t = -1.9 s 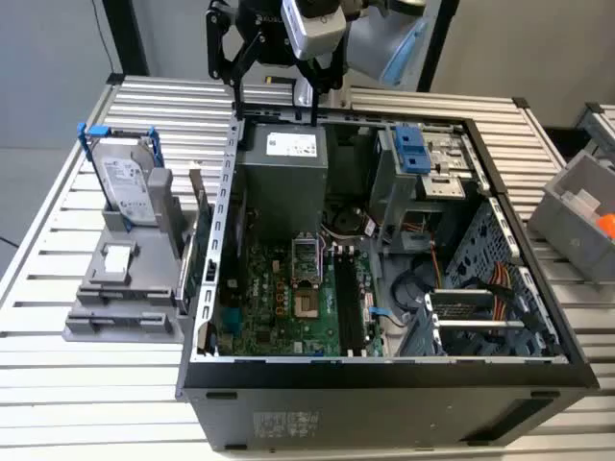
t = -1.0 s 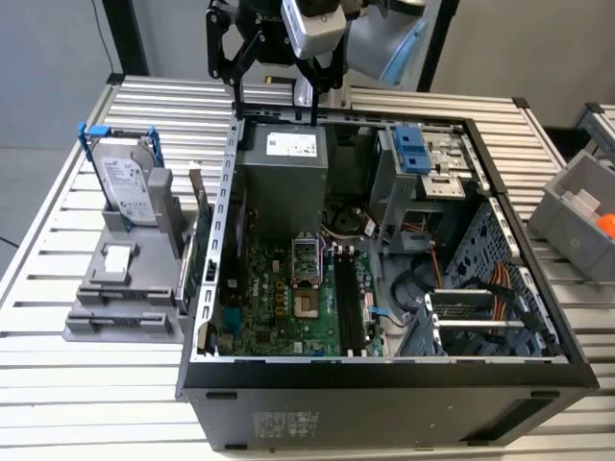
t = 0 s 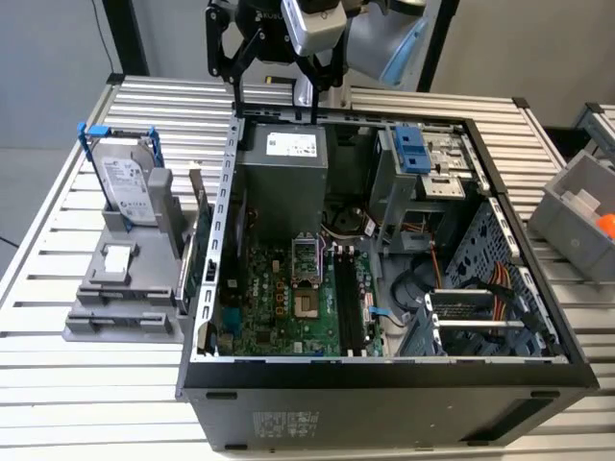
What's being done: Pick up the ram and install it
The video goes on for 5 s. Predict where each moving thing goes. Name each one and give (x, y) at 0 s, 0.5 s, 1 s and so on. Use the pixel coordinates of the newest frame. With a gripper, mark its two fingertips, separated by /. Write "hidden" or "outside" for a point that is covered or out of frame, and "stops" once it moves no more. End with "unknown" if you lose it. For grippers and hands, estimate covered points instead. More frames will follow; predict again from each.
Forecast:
gripper: (244, 123)/(171, 137) (243, 123)/(170, 137) (243, 123)/(170, 137) (238, 124)/(164, 138) (196, 141)/(196, 141) (189, 143)/(189, 143) (182, 145)/(182, 145) (176, 146)/(176, 146) (170, 147)/(170, 147) (166, 148)/(166, 148) (162, 149)/(162, 149)

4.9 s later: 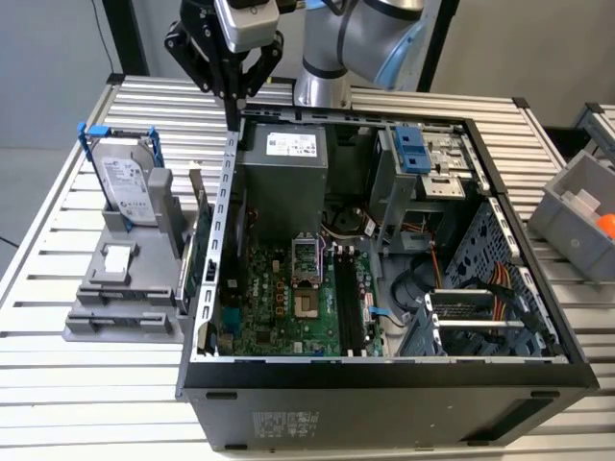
gripper: (163, 149)/(163, 149) (158, 150)/(158, 150) (152, 152)/(152, 152) (146, 153)/(146, 153) (141, 154)/(141, 154) (136, 156)/(136, 156) (131, 157)/(131, 157) (127, 158)/(127, 158) (123, 159)/(123, 159) (119, 160)/(119, 160) (114, 161)/(114, 161)

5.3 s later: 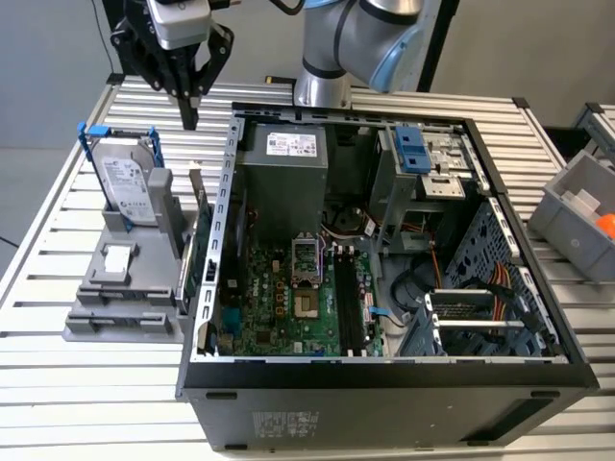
gripper: (111, 162)/(111, 162) (105, 163)/(105, 163) (100, 164)/(100, 164) (94, 166)/(94, 166) (87, 167)/(87, 167) (79, 169)/(79, 169) (72, 171)/(72, 171) (66, 172)/(66, 172) (59, 174)/(59, 174) (52, 176)/(52, 176) (44, 178)/(44, 178)

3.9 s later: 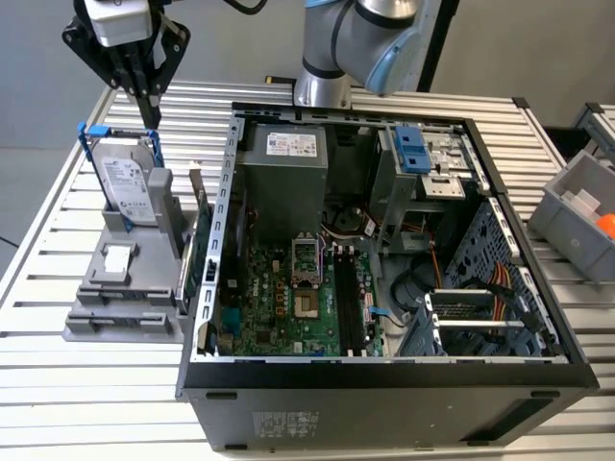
gripper: (60, 174)/(60, 174) (53, 175)/(53, 175) (45, 177)/(45, 177) (38, 179)/(38, 179) (30, 181)/(30, 181) (21, 183)/(21, 183) (13, 185)/(13, 185) (4, 187)/(4, 187) outside outside outside

